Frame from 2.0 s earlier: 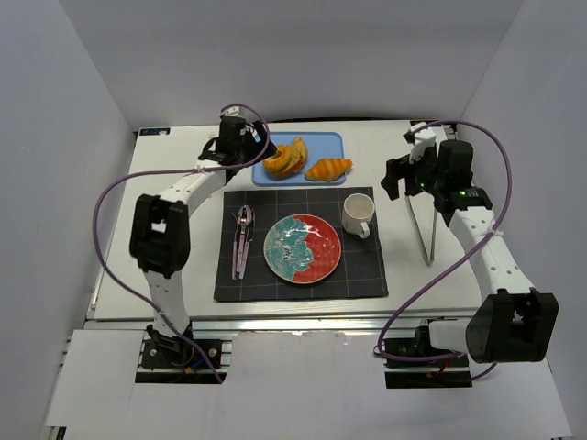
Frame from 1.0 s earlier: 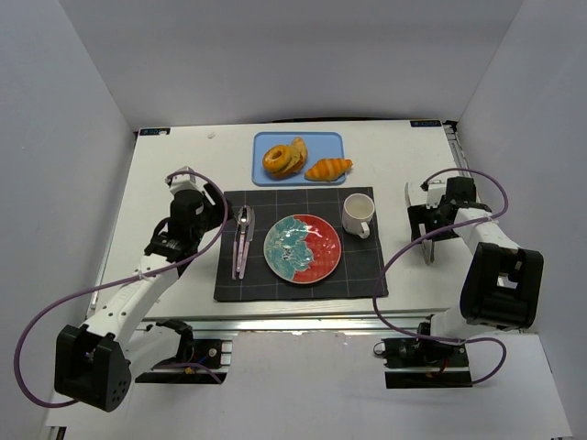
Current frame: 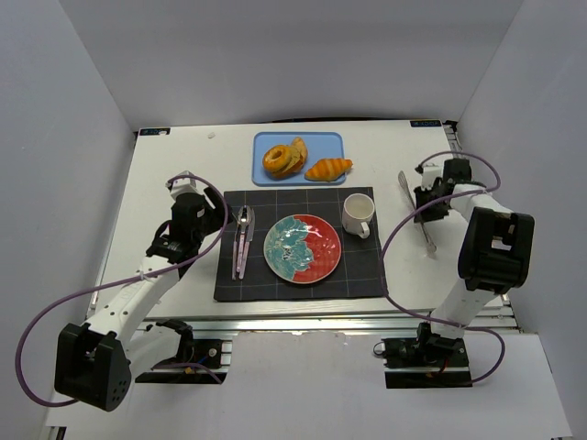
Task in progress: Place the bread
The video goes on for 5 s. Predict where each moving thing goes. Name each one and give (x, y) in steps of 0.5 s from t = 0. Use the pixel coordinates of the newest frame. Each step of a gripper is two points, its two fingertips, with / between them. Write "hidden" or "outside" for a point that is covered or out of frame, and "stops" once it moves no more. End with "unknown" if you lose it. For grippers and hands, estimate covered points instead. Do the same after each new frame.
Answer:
metal tongs: (418, 211) (362, 140) (360, 155) (360, 161) (361, 163) (360, 168) (358, 165) (350, 163) (341, 223) (341, 222) (334, 204)
striped croissant: (327, 170) (327, 170) (327, 170) (327, 170) (326, 170) (323, 170) (322, 167) (313, 162) (296, 236) (301, 242) (303, 242)
robot's right gripper: (416, 219)/(418, 219) (368, 151)/(374, 141) (355, 166)/(358, 152) (356, 170)/(358, 156) (359, 172)/(362, 158) (359, 175)/(362, 165) (358, 171)/(359, 166) (358, 164)/(359, 158) (347, 229)/(346, 224) (346, 234)/(345, 223) (340, 224)/(339, 210)

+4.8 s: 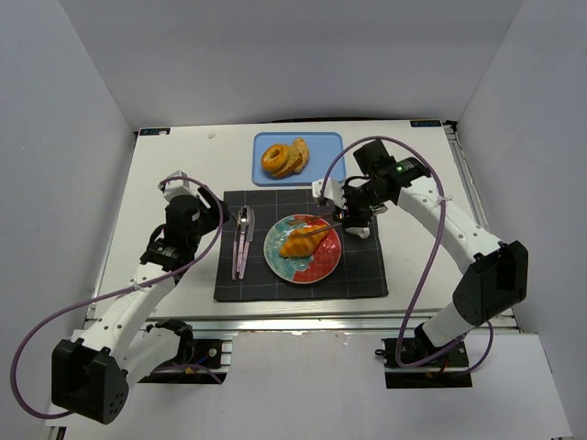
metal tongs: (340, 219) (327, 188) (316, 169) (310, 164) (305, 168) (305, 168) (305, 167) (315, 183) (327, 216) (329, 235) (324, 237)
golden bagel: (275, 158) (275, 158) (275, 158) (274, 159) (273, 159) (274, 158) (274, 158) (275, 180) (285, 217) (290, 237) (284, 240)
robot's right gripper: (342, 227)/(341, 214) (333, 207)/(333, 198) (316, 168)/(315, 157) (311, 167)/(309, 155) (310, 172)/(308, 159) (309, 167)/(307, 154) (310, 163)/(309, 156) (318, 170)/(317, 163) (346, 238)/(344, 231) (339, 235)/(338, 228) (334, 236)/(332, 229)

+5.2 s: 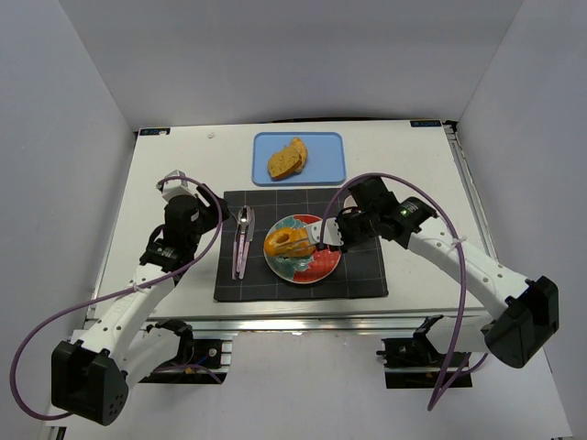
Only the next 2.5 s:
metal tongs: (323, 238) (320, 237) (321, 235) (353, 219) (426, 215) (422, 220)
robot's right gripper: (332, 238)/(330, 231) (331, 238)/(328, 228) (333, 241)/(328, 225) (347, 192)/(347, 190) (427, 220)/(429, 220) (411, 225)/(438, 225)

